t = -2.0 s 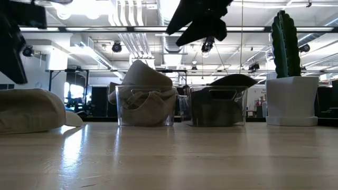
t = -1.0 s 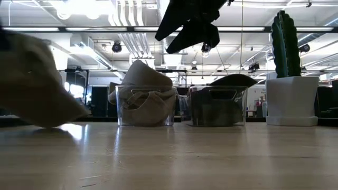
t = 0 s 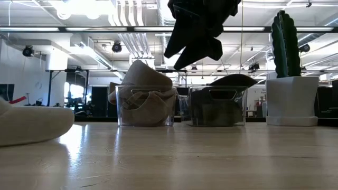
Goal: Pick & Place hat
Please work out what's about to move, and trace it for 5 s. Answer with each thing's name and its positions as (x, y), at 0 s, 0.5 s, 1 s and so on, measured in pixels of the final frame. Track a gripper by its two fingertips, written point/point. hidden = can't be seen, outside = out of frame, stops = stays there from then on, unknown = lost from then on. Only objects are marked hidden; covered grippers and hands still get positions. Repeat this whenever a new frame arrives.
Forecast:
beige baseball cap: (26, 123) (26, 123) (40, 125) (47, 124) (76, 97) (110, 64) (144, 19) (141, 42) (138, 65) (135, 88) (135, 88)
clear plastic bin with beige caps: (146, 106) (146, 106) (146, 106) (146, 106) (146, 106) (146, 106) (146, 106) (141, 106) (136, 106) (130, 106) (130, 106)
robot's left gripper: outside outside (6, 141)/(16, 126) (33, 134)/(34, 126) (61, 129)/(64, 122) (86, 43)/(87, 15) outside outside (82, 6)/outside (82, 8)/outside (79, 7)/outside
robot's right gripper: (167, 58)/(175, 69) (149, 46)/(160, 63) (117, 80)/(133, 100) (107, 100)/(124, 120) (92, 91)/(107, 115) (102, 54)/(102, 55) outside (159, 26)/(159, 26) (146, 97)/(146, 97) (132, 87)/(135, 86) (135, 64)/(139, 66)

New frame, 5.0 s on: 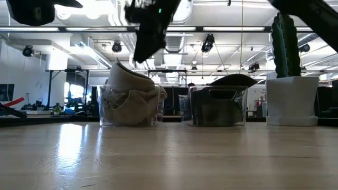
robot's left gripper: (79, 7)/outside (76, 3)/outside outside outside (117, 11)/outside (94, 17)/outside (90, 35)/(80, 20) (87, 41)/(76, 26) (76, 37)/(64, 29) (84, 56)/(76, 49) (82, 55)/(73, 47)
robot's right gripper: (135, 64)/(139, 66) (168, 23)/(172, 29) outside/(255, 15) outside/(261, 14) (275, 13)/(269, 27) (277, 29)/(273, 40) stops

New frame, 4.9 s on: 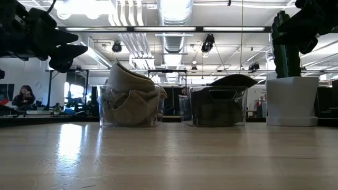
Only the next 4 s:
robot's right gripper: (276, 32)/(272, 42) (276, 32)/(272, 42) (276, 30)/(272, 40) (274, 8)/(261, 20) (278, 24)/(265, 34) (281, 36)/(268, 44) (280, 41)/(267, 49) stops

